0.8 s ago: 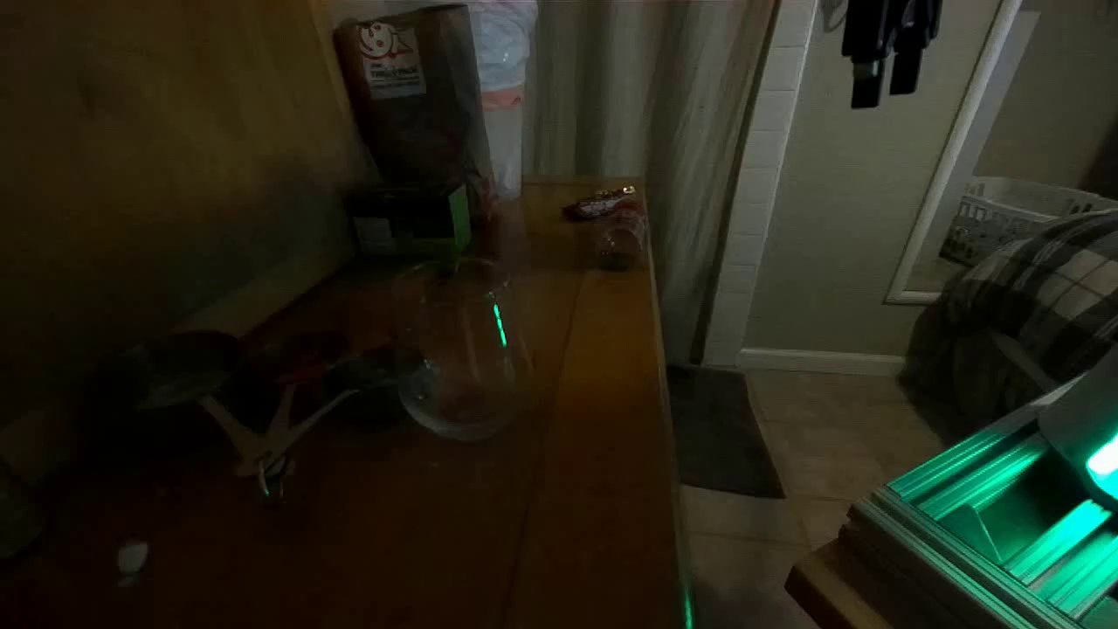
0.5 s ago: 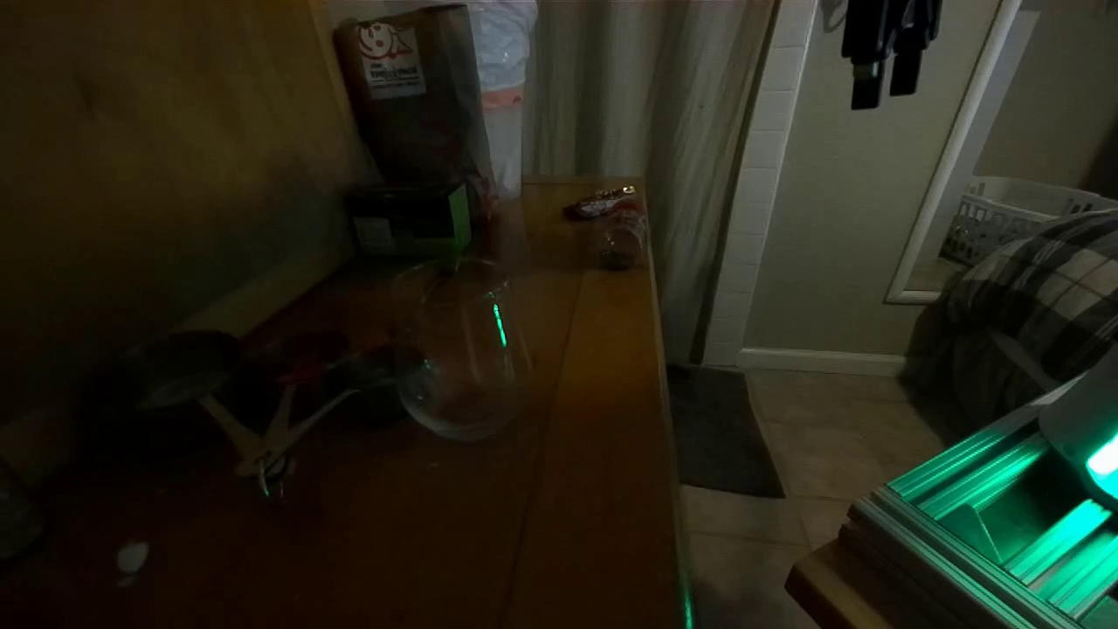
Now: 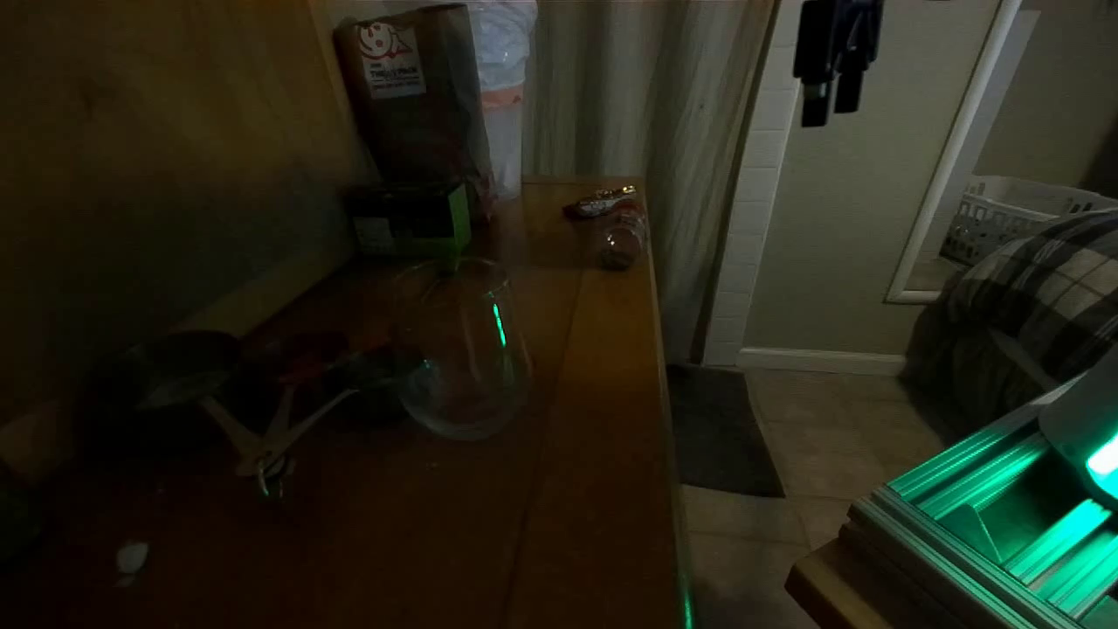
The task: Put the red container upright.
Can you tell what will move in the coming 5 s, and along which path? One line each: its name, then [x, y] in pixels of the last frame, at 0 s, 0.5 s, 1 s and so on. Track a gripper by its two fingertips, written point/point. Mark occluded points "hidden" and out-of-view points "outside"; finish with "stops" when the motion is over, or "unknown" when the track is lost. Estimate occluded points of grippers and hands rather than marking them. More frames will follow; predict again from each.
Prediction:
gripper: [845, 111]/[815, 125] [727, 139]/[690, 145] [671, 176]/[622, 177] [666, 194]/[613, 189] [664, 201]/[611, 192] [648, 220]/[600, 213] [643, 222]/[604, 216] [654, 221]/[602, 211] [644, 221]/[590, 204] [656, 233]/[601, 216] [646, 237]/[609, 224]

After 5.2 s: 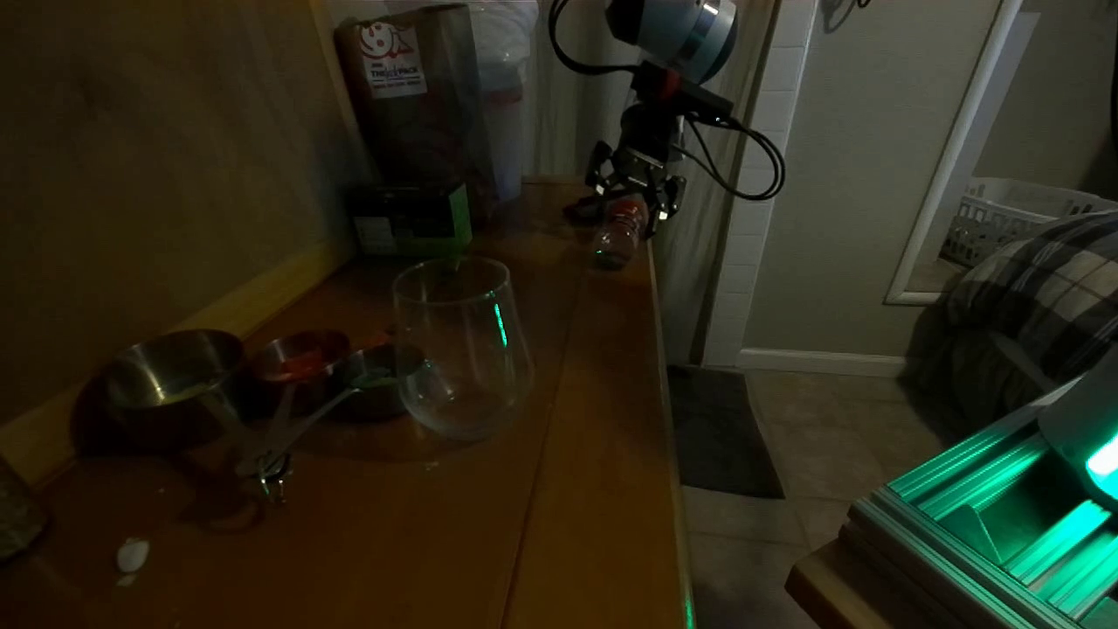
clear spice jar with red lid: [618, 234] [620, 232] [620, 225] [625, 167] [625, 142] [598, 151] [564, 165] [541, 183] [530, 189] [532, 197] [532, 207]
gripper: [652, 235]/[605, 218] [651, 232]/[609, 216] [646, 223]/[610, 210] [638, 152]/[600, 146] [631, 114]/[599, 115] [599, 119]/[576, 123] [555, 119]/[538, 126] [535, 143]/[526, 154] [526, 151]/[519, 161] [529, 154]/[523, 165] [541, 148]/[534, 166]

